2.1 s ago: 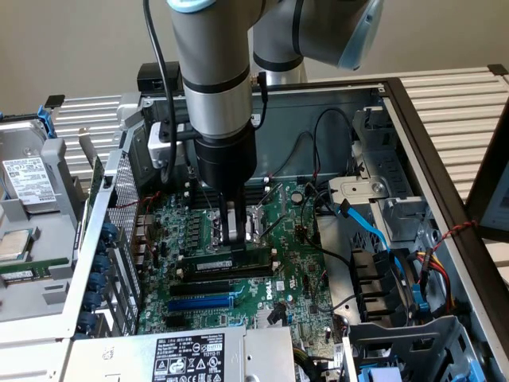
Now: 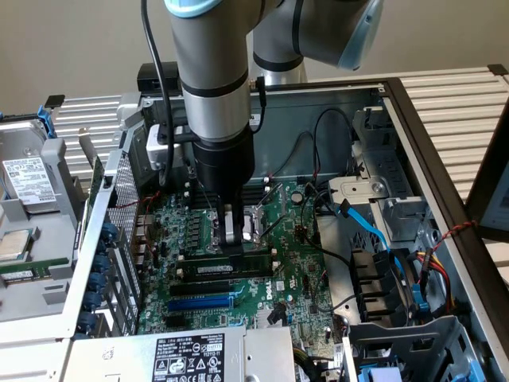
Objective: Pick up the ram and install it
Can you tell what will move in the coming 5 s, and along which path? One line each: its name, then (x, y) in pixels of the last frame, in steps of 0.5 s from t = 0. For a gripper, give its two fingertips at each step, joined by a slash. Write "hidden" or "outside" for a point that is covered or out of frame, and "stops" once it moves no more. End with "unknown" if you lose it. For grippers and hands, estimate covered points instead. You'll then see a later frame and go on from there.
black robot gripper: (236, 263)/(235, 259) (235, 262)/(234, 257) (234, 261)/(233, 255) (233, 259)/(232, 254) (233, 258)/(232, 253) (232, 256)/(232, 252) (232, 255)/(231, 251) stops

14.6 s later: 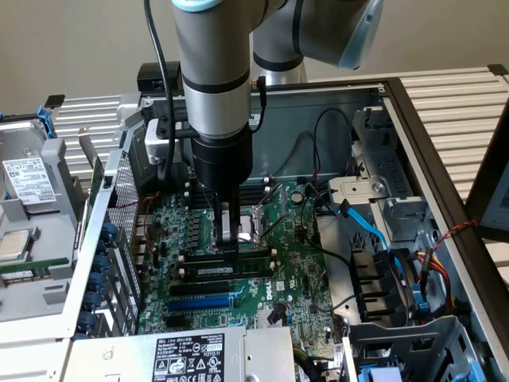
black robot gripper: (231, 262)/(230, 258) (230, 259)/(229, 255) (230, 253)/(229, 249) (230, 248)/(229, 244) stops

